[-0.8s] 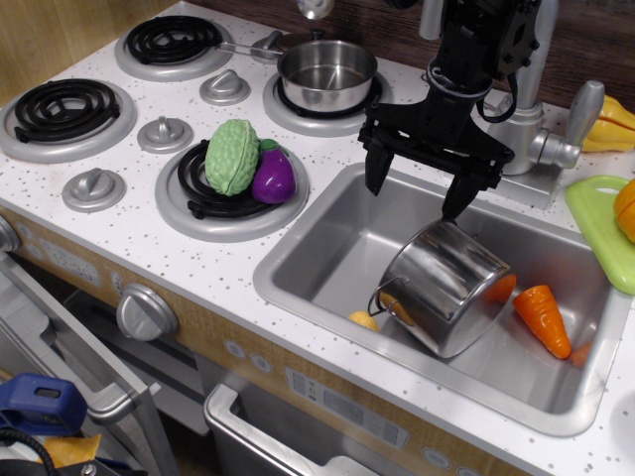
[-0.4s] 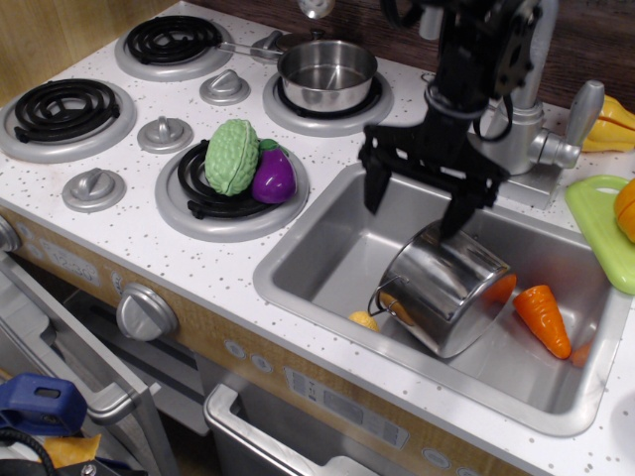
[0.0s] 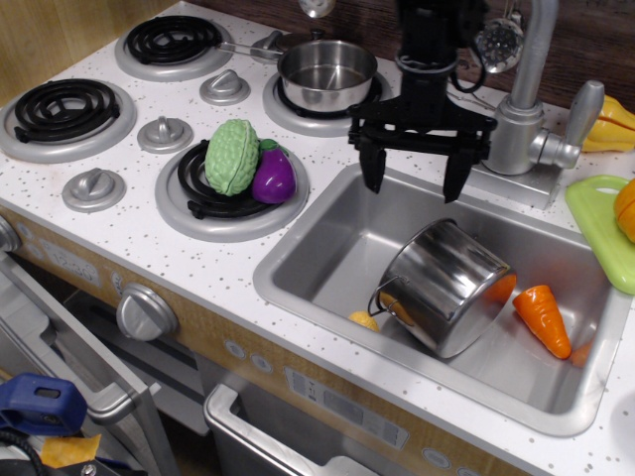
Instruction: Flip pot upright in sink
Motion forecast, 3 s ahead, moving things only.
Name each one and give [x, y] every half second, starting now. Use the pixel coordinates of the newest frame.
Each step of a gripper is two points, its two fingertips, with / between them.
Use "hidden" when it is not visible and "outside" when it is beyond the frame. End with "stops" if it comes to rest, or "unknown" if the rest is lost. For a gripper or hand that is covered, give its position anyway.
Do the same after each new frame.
steel pot: [446, 289] [446, 289] [446, 289] [447, 289] [444, 285] [441, 280] [439, 277]
black gripper: [375, 192]/[449, 202] [397, 216]/[469, 217] [407, 236]/[479, 231] [421, 242]/[492, 236] [441, 240]/[495, 239] [462, 237]/[496, 243] [474, 236]/[496, 246]

